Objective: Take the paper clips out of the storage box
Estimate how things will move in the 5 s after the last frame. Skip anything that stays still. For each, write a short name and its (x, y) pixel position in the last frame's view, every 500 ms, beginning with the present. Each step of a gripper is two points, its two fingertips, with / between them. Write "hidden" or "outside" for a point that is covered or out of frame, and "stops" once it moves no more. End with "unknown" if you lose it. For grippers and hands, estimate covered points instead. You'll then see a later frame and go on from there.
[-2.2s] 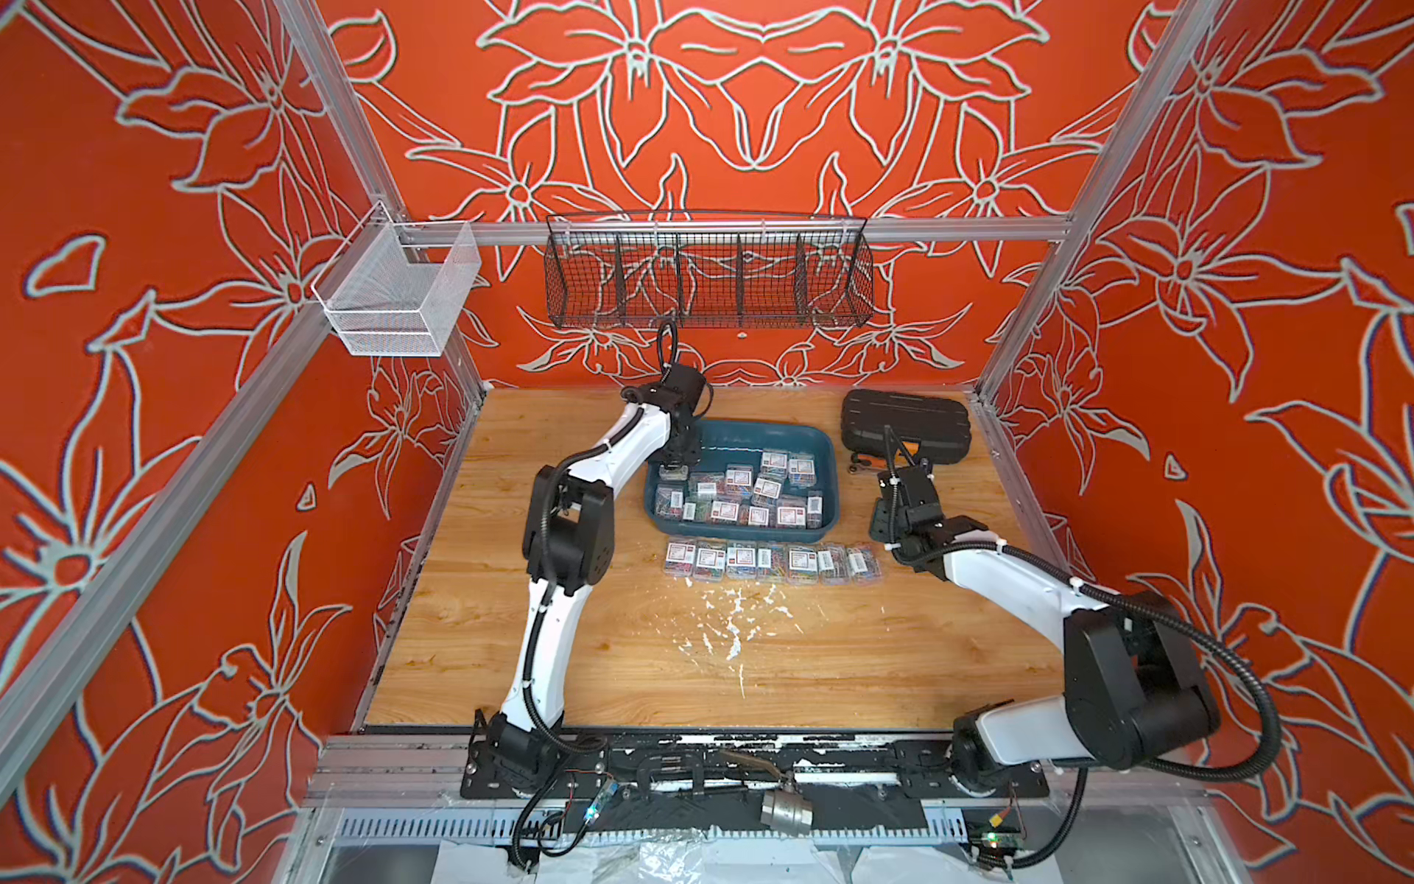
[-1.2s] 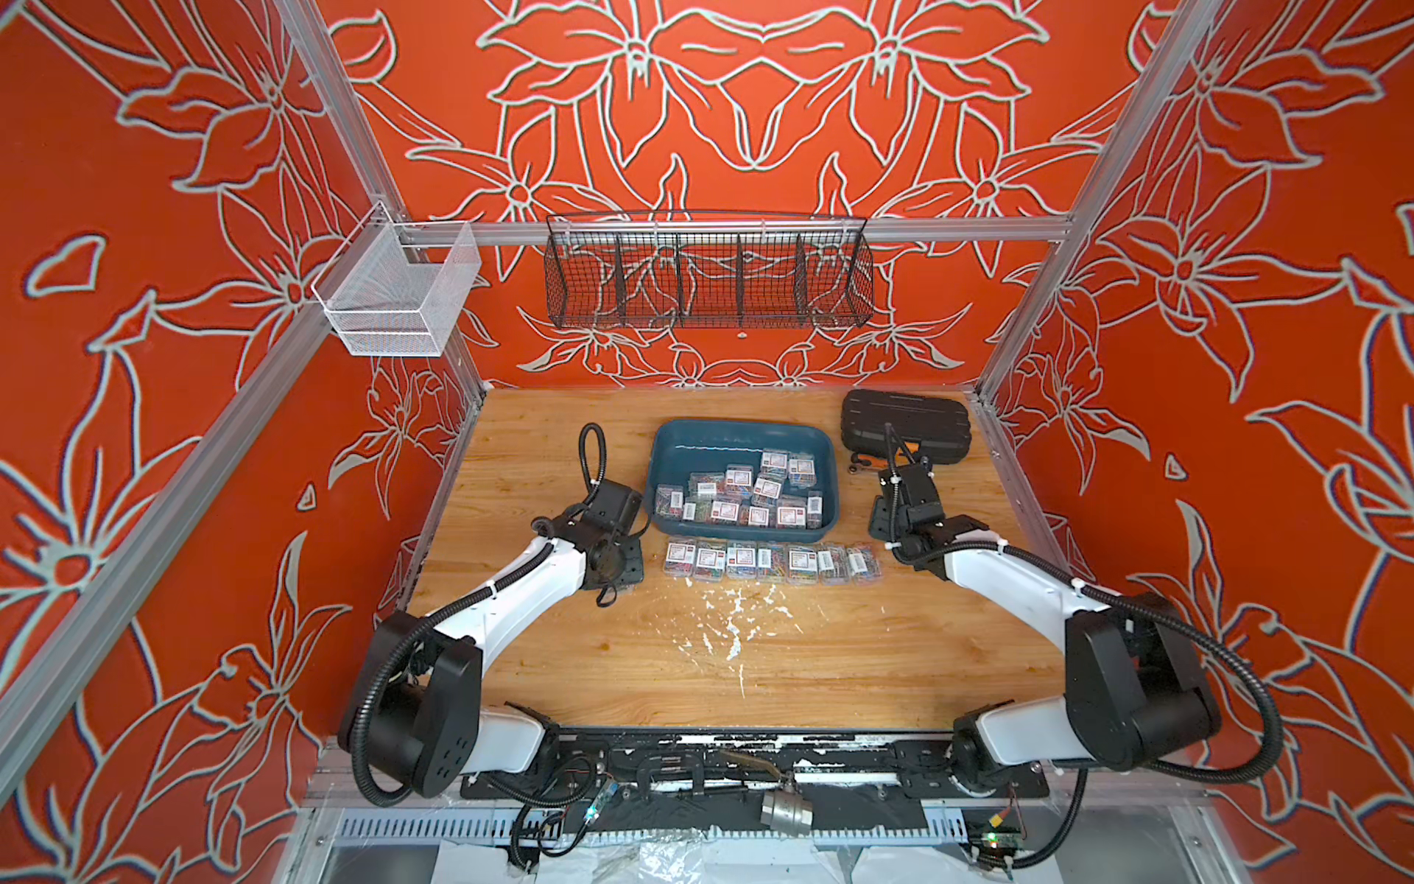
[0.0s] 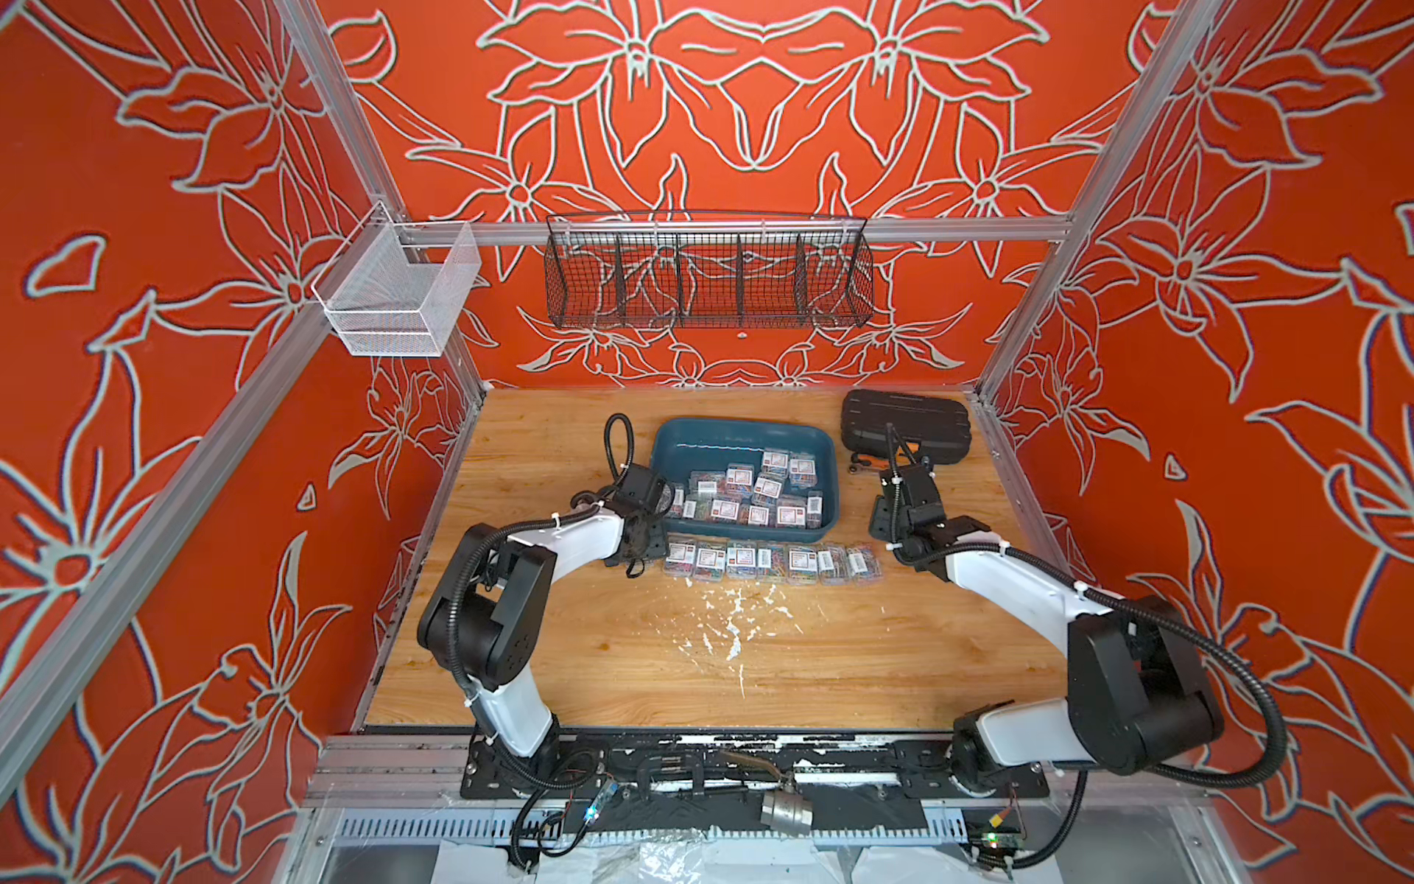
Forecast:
left gripper: (643, 550)/(667, 552) (642, 552)/(663, 558) (658, 537)/(665, 561) (650, 534)/(659, 562) (635, 529)/(646, 563) (617, 540)/(630, 575) stops
right gripper: (873, 530)/(899, 546) (873, 530)/(899, 546) (873, 530)/(899, 546) (860, 510)/(880, 530) (841, 479)/(852, 506) (786, 458)/(801, 483) (756, 451)/(780, 471) (753, 451)/(778, 469) (751, 453)/(775, 469) (753, 451)/(778, 466) (812, 465)/(830, 481)

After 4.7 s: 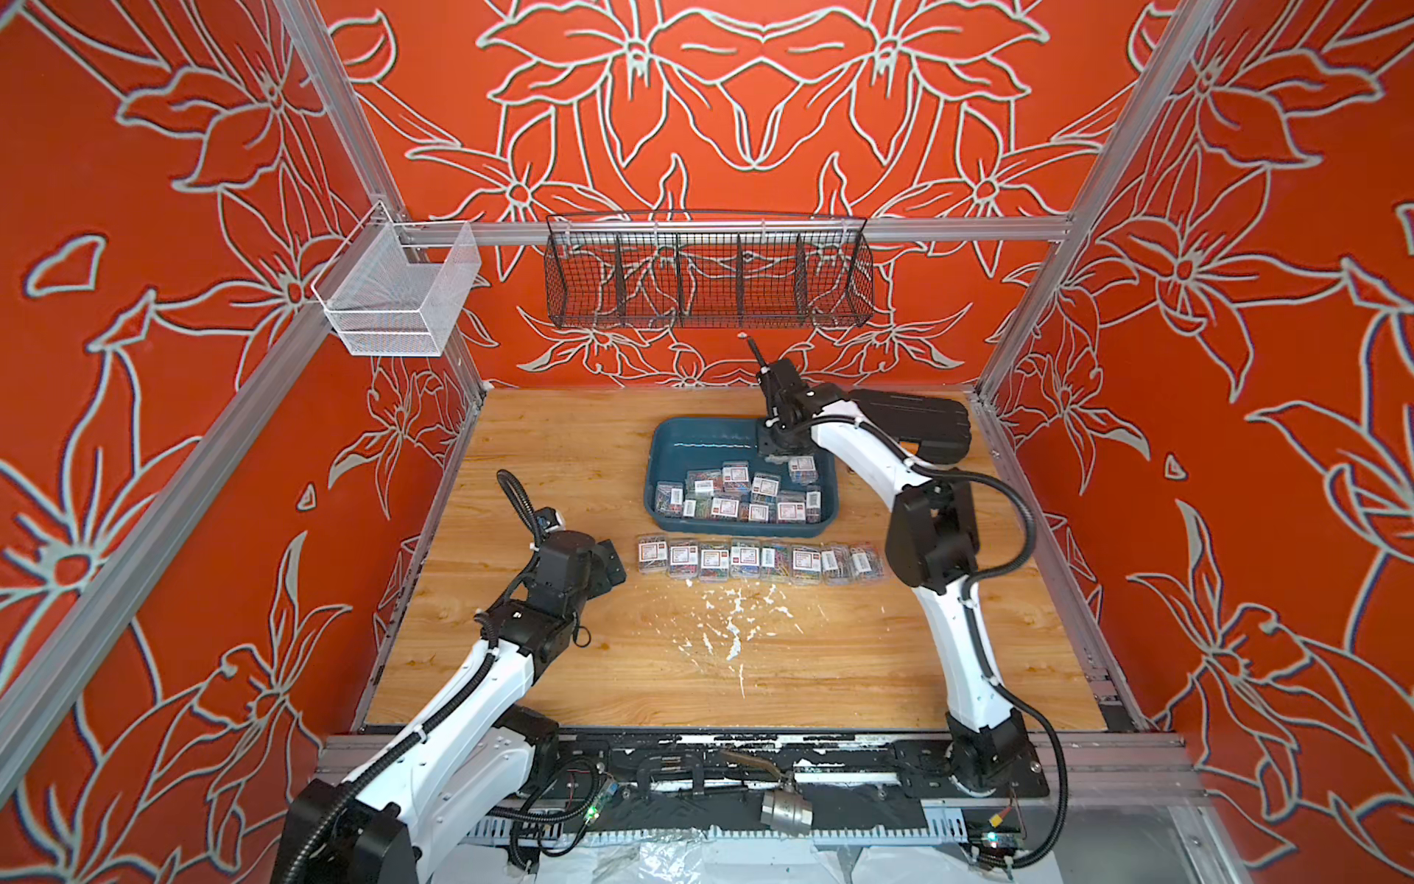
clear paper clip box: (775, 449) hidden hidden hidden (898, 566) stops
right gripper: (764, 442)/(787, 453) (844, 480)/(859, 499) (901, 555)/(921, 572) (892, 555)/(916, 576) (883, 552)/(914, 577) (881, 540)/(917, 567) (878, 531)/(913, 558) (858, 513)/(888, 539) (809, 480)/(831, 506) (790, 476)/(814, 499) (778, 480)/(806, 499)

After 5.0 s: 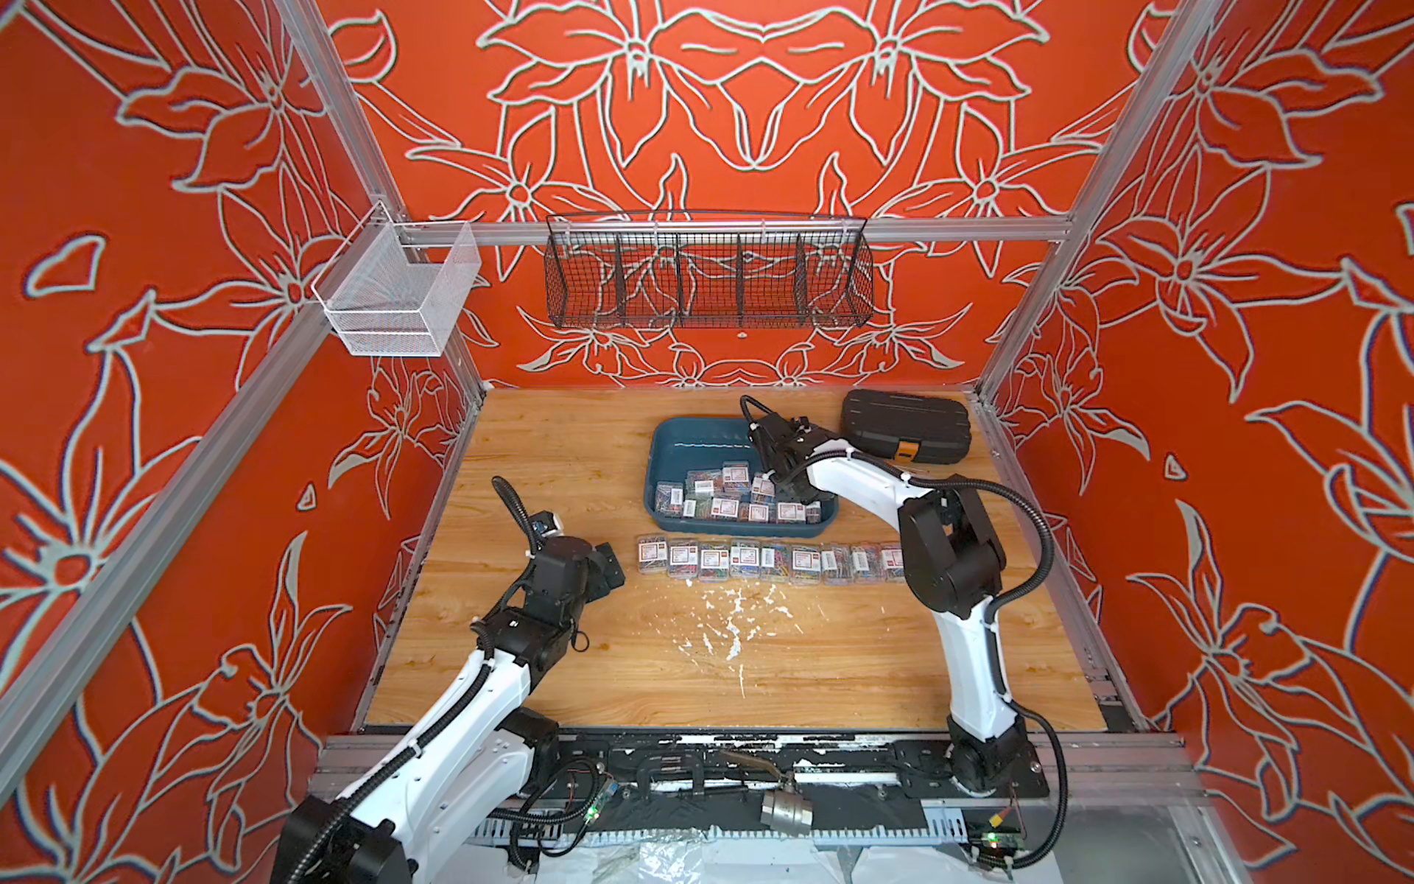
clear paper clip box: (813, 508) (813, 508) (811, 503) (809, 496) (799, 496) (791, 497) hidden (674, 506) (601, 577) (610, 566) (619, 572)
left gripper: (608, 546)/(621, 581) (620, 543)/(630, 581) (688, 540)/(680, 581) (780, 541)/(761, 583) (796, 523)/(787, 558) (791, 507)/(791, 536) (784, 506)/(787, 530) (667, 493)/(674, 524) (590, 566)/(605, 592) (599, 557)/(612, 581) (608, 559)/(616, 583)
right gripper: (778, 480)/(806, 499) (786, 478)/(813, 496) (795, 479)/(820, 497) (796, 481)/(818, 501) (789, 483)/(810, 505) (784, 482)/(804, 509) (782, 475)/(804, 515) (822, 469)/(826, 508) (870, 495)/(868, 530) stops

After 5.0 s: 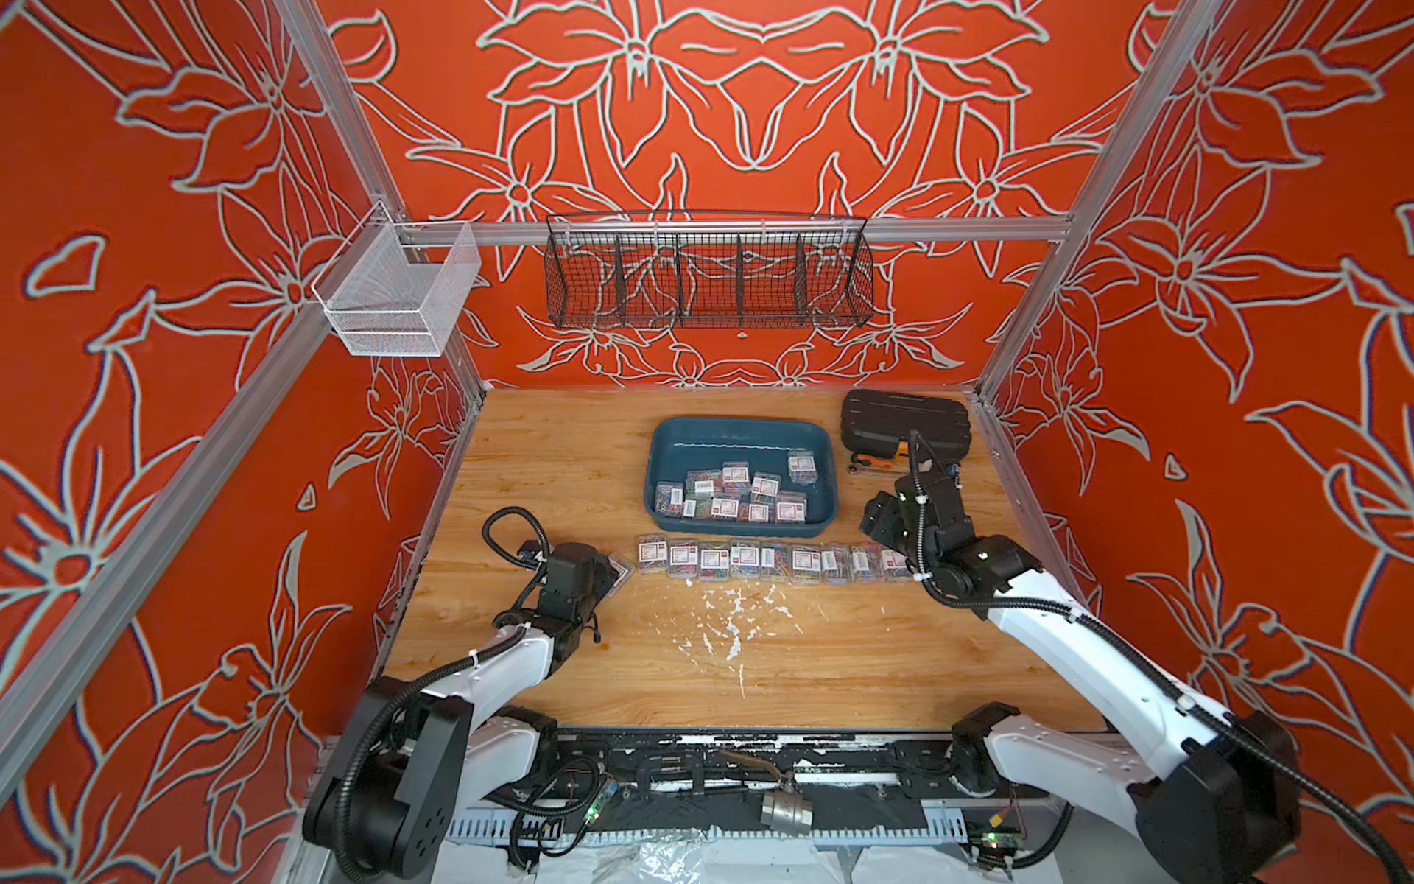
clear paper clip box: (619, 572) (629, 565) (636, 564) hidden hidden (641, 561) (644, 555) hidden (643, 550) stops
left gripper: (608, 559)/(616, 583) (625, 545)/(627, 573) (634, 548)/(634, 575) (645, 552)/(645, 579) (647, 560)/(647, 587) (650, 568)/(650, 594) (657, 555)/(657, 582) (663, 532)/(670, 563) (636, 529)/(646, 565) (603, 548)/(618, 583) (592, 555)/(610, 588)
right gripper: (873, 502)/(870, 535) (869, 502)/(865, 535) (866, 504)/(862, 535) (864, 504)/(859, 537) (863, 506)/(858, 538) (862, 508)/(857, 539) (860, 510)/(856, 541) (813, 475)/(818, 504) (778, 459)/(799, 481) (774, 457)/(802, 477) (782, 459)/(808, 473)

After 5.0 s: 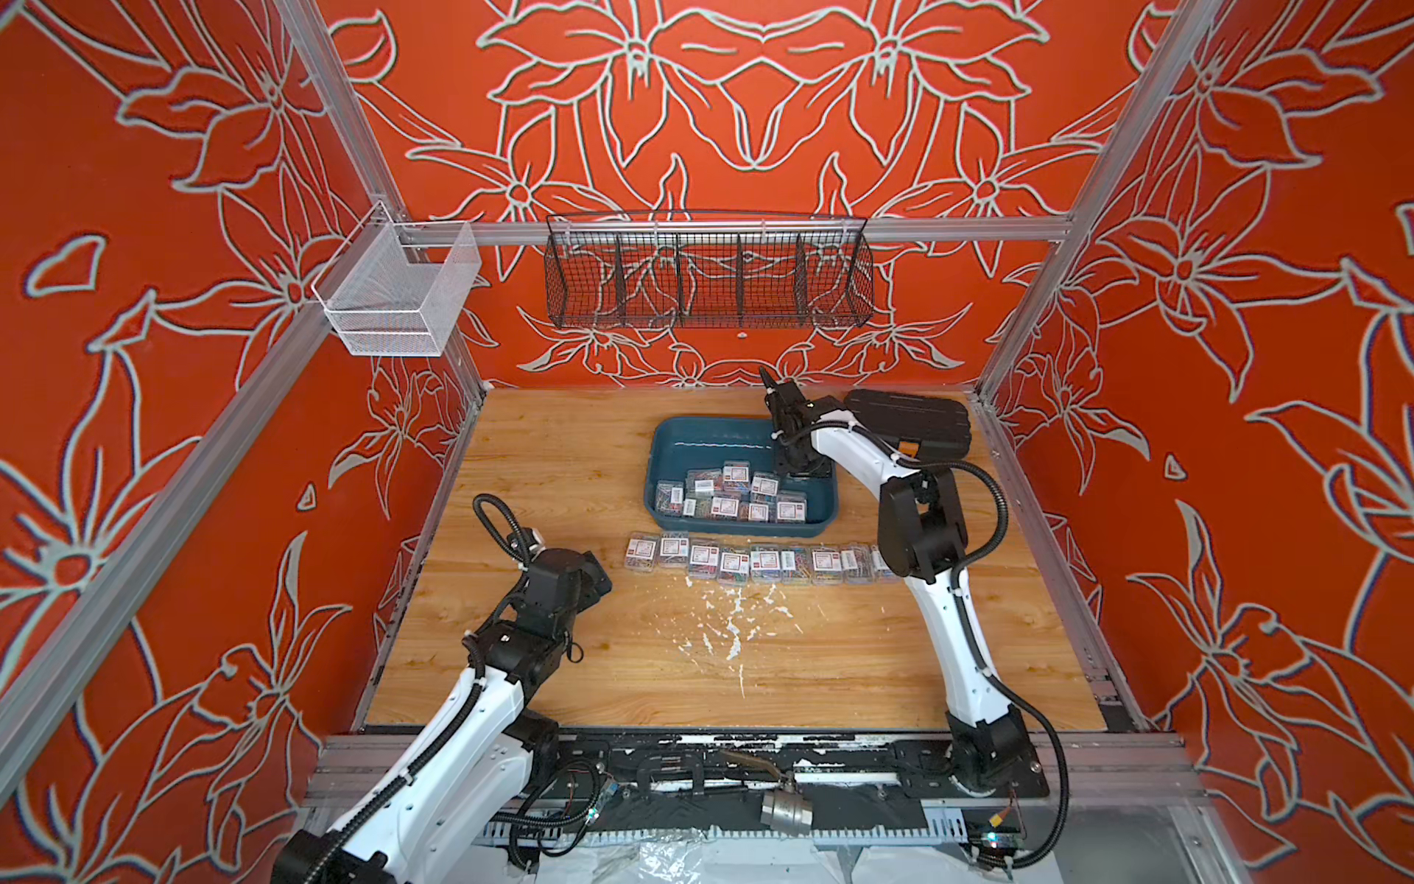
clear paper clip box: hidden hidden (806, 453) (834, 515) hidden hidden hidden hidden hidden (767, 594) (767, 594)
right gripper: (782, 460)/(809, 473) (784, 460)/(811, 473) (800, 446)/(822, 462) (825, 526)/(841, 548) (814, 576)/(826, 600) (791, 610)/(800, 637) (759, 598)/(768, 627) (748, 593)/(757, 622) (750, 575)/(758, 605) (750, 536)/(758, 567) (736, 467)/(751, 493)

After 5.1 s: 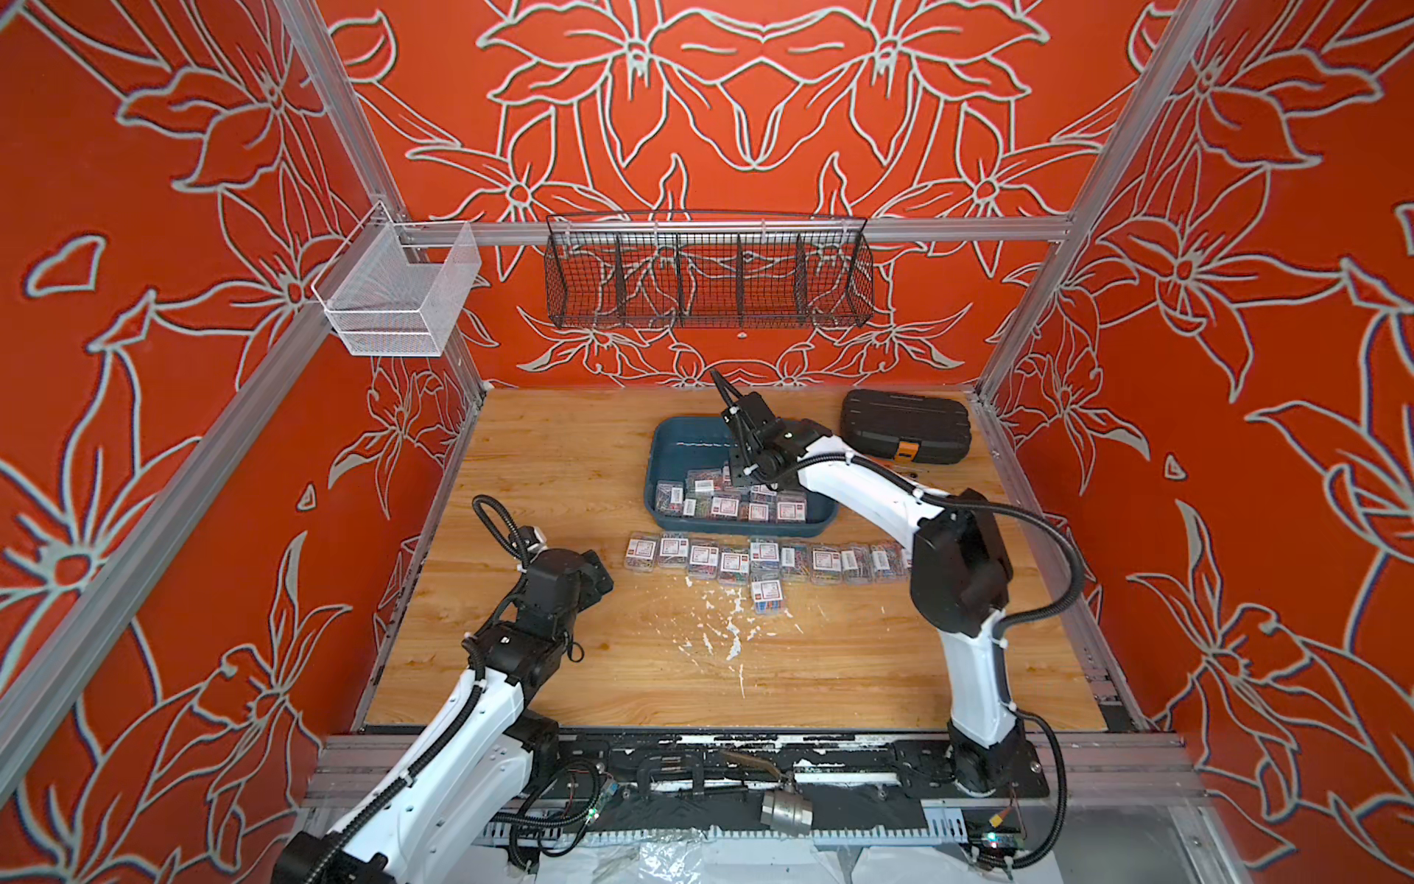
clear paper clip box: (736, 473) (736, 473) (736, 475) (736, 475) (735, 470) (730, 465) (708, 438) (689, 440) (684, 453) (685, 453) hidden
left gripper: (594, 555)/(612, 588) (594, 555)/(612, 588) (594, 555)/(612, 588) (596, 552)/(614, 586) (628, 519)/(641, 554) (629, 515)/(640, 550) (625, 516)/(638, 552) (622, 517)/(635, 552) (635, 508)/(647, 543) (675, 465)/(677, 499) (697, 453)/(680, 476)
right gripper: (731, 460)/(749, 482) (720, 466)/(749, 477) (722, 471)/(751, 475) (723, 472)/(751, 475) (724, 466)/(751, 471) (719, 460)/(743, 467) (704, 425)/(720, 442) (703, 403)/(712, 429) (719, 404)/(725, 431) (739, 418)/(747, 446) (753, 433)/(761, 462)

